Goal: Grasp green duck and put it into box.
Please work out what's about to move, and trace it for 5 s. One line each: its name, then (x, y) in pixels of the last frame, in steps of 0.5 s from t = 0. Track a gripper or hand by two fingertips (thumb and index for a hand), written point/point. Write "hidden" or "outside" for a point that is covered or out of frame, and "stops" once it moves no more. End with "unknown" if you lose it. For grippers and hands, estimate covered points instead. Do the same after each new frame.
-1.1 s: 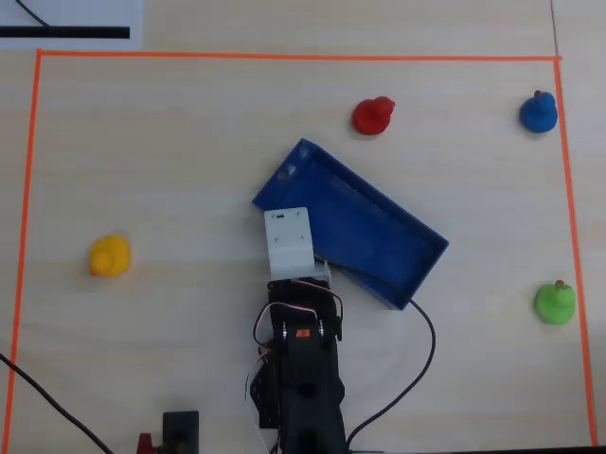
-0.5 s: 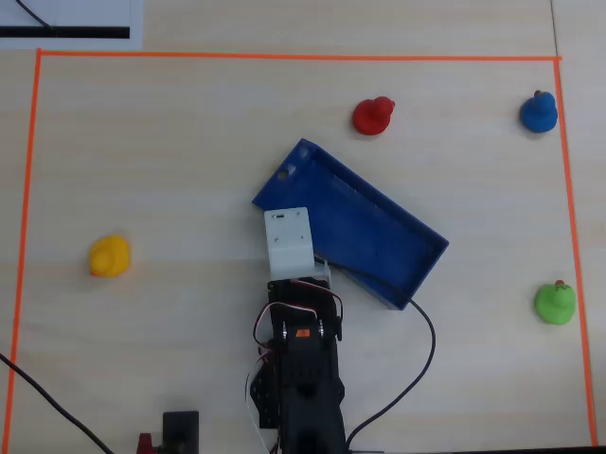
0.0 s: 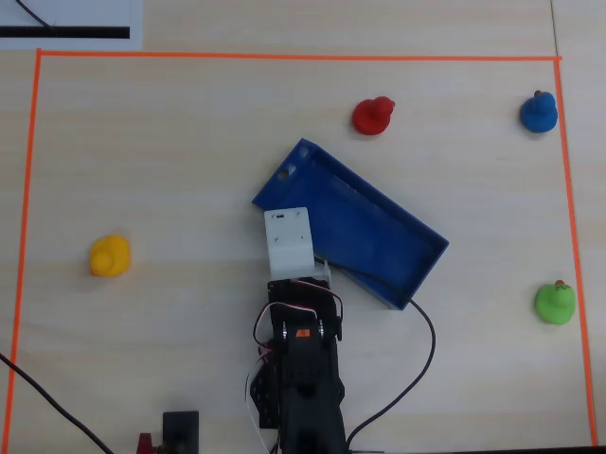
human hand: outside outside outside outside outside outside outside outside outside (17, 380)/(3, 366) (16, 359)/(2, 349)
gripper: (299, 283)/(295, 283) (299, 283)/(295, 283) (299, 283)/(295, 283) (299, 283)/(297, 283) (299, 286)/(299, 286) (317, 244)/(317, 244) (480, 178)/(477, 177) (592, 315)/(575, 291) (581, 324)/(560, 290) (578, 321)/(557, 287) (582, 314)/(566, 292)

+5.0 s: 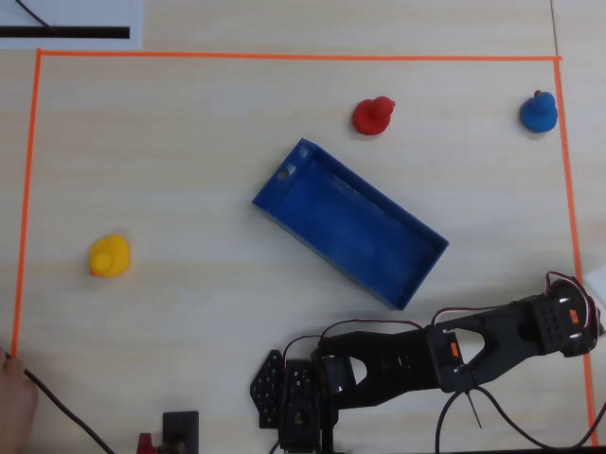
gripper: (582, 314)/(566, 292) (578, 305)/(574, 299) (504, 216)/(499, 211) (407, 241)/(401, 237) (374, 247)/(359, 240) (393, 232)/(377, 222) (312, 229)/(312, 229) (293, 286)/(293, 286) stops

